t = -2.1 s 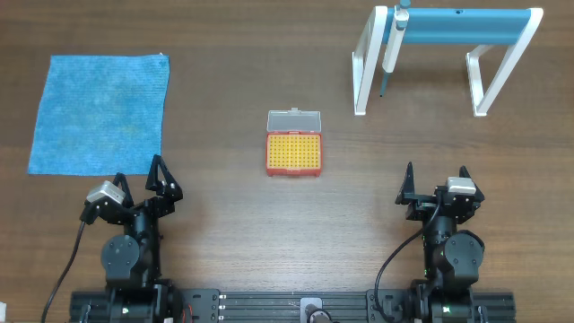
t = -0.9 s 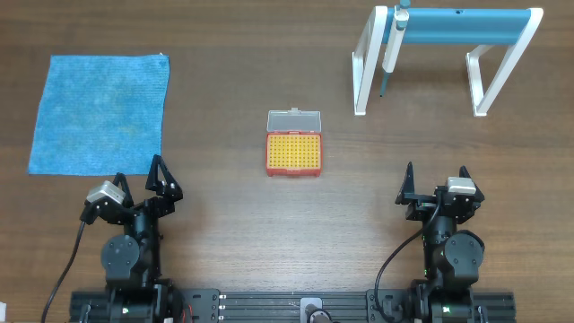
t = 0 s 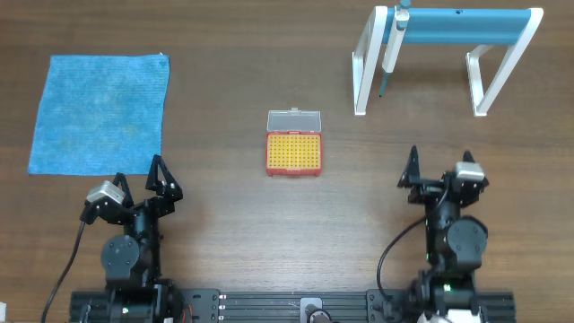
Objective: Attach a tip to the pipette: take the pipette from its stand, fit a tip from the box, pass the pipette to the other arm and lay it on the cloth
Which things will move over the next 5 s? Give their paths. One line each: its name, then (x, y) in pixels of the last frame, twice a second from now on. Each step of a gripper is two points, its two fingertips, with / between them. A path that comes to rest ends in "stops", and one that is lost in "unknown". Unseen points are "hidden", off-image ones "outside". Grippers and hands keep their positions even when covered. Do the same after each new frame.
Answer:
white and blue pipette: (394, 46) (394, 46) (394, 46) (394, 46) (394, 46) (394, 46) (394, 46) (401, 45) (409, 44) (414, 42) (414, 43)
robot's right gripper: (415, 147)/(462, 152) (396, 93)/(443, 94) (391, 64)/(436, 66) (383, 54)/(427, 55) (382, 53)/(425, 55) (383, 53)/(426, 54) (384, 47)/(427, 49) (403, 48)/(408, 48) (403, 47)/(408, 47) (407, 41)/(412, 41) (406, 35)/(411, 36)

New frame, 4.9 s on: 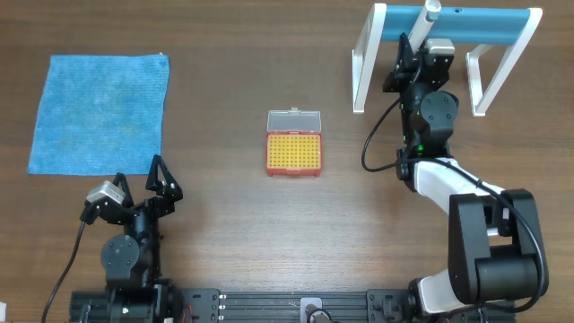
white and blue pipette: (415, 41) (409, 49) (315, 97) (285, 117) (285, 118) stops
robot's right gripper: (408, 36)/(413, 36) (398, 47)/(403, 46) (302, 91)/(307, 87) (272, 116)/(276, 113) (278, 116)/(281, 113) (279, 115)/(283, 112) (279, 116)/(283, 112) (278, 118)/(281, 115) stops

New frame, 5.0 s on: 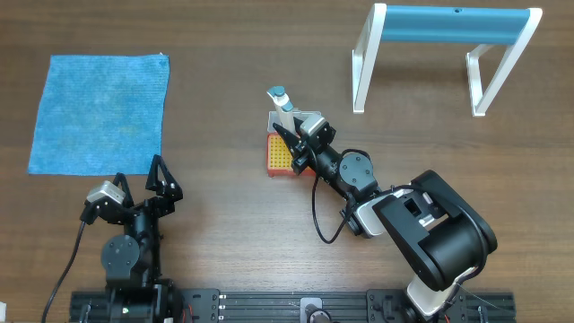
white and blue pipette: (287, 121) (287, 118) (287, 93) (274, 117) (279, 113) (282, 112) (277, 121) (272, 130) (270, 135) (268, 139) (256, 134)
yellow pipette tip: hidden hidden (293, 145) hidden (281, 175) (271, 188) (267, 201) (267, 212) (268, 219) (268, 226) (269, 216)
robot's left gripper: (121, 169)/(154, 153) (121, 169)/(154, 153) (121, 169)/(154, 153) (121, 169)/(154, 153) (121, 169)/(154, 153) (172, 165)/(183, 157) (206, 161)/(194, 159) (246, 107)/(243, 114) (282, 107)/(278, 116) (281, 109)/(280, 110) (264, 96)/(265, 96)
robot's right gripper: (279, 122)/(283, 119) (279, 122)/(282, 118) (276, 90)/(280, 86) (265, 124)/(268, 120) (267, 124)/(270, 121) (267, 124)/(270, 121) (262, 132)/(265, 130) (255, 150)/(256, 148) (253, 154)/(255, 152) (253, 156)/(254, 154) (288, 160)/(295, 156)

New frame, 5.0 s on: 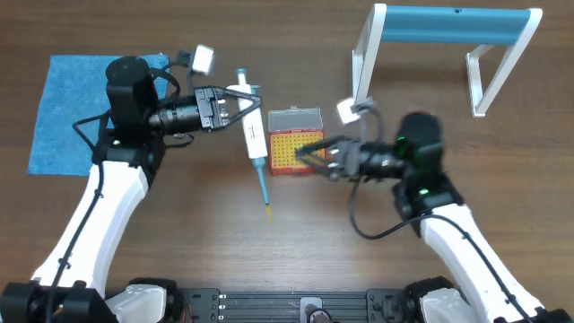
white and blue pipette: (254, 133) (184, 119) (115, 96) (97, 98) (91, 97) (94, 102) (90, 105) (94, 107) stops
yellow pipette tip: (269, 214) (215, 194) (160, 172) hidden hidden hidden hidden hidden hidden hidden (83, 169)
robot's left gripper: (261, 95)/(262, 95) (176, 82)/(182, 78) (83, 58)/(90, 53) (90, 83)/(97, 82) (88, 67)/(95, 67) (96, 78)/(103, 78) (89, 77)/(96, 77) (94, 77)/(101, 77) (94, 83)/(111, 82) (78, 87)/(116, 84) (43, 37)/(96, 33)
robot's right gripper: (294, 156)/(300, 152) (357, 129)/(362, 123) (401, 148)/(425, 166) (414, 152)/(439, 172) (409, 150)/(435, 169) (411, 142)/(435, 162) (412, 137)/(436, 157) (412, 137)/(436, 157) (412, 137)/(436, 157) (413, 133)/(436, 154) (423, 128)/(451, 145)

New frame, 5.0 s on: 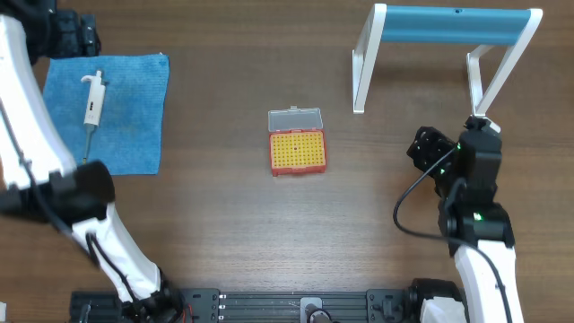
robot's left gripper: (46, 40)/(96, 36) (78, 148)/(136, 145) (110, 238)/(158, 228) (116, 241)/(162, 229) (134, 211)/(180, 202) (124, 145)/(181, 154) (129, 161)/(178, 160) stops
robot's right gripper: (422, 129)/(449, 147) (411, 143)/(449, 146) (411, 175)/(452, 174) (403, 214)/(441, 214) (403, 218)/(440, 218) (403, 218)/(440, 218) (403, 218)/(440, 218) (403, 218)/(440, 218) (406, 199)/(444, 198) (406, 163)/(444, 163) (409, 165)/(447, 166)

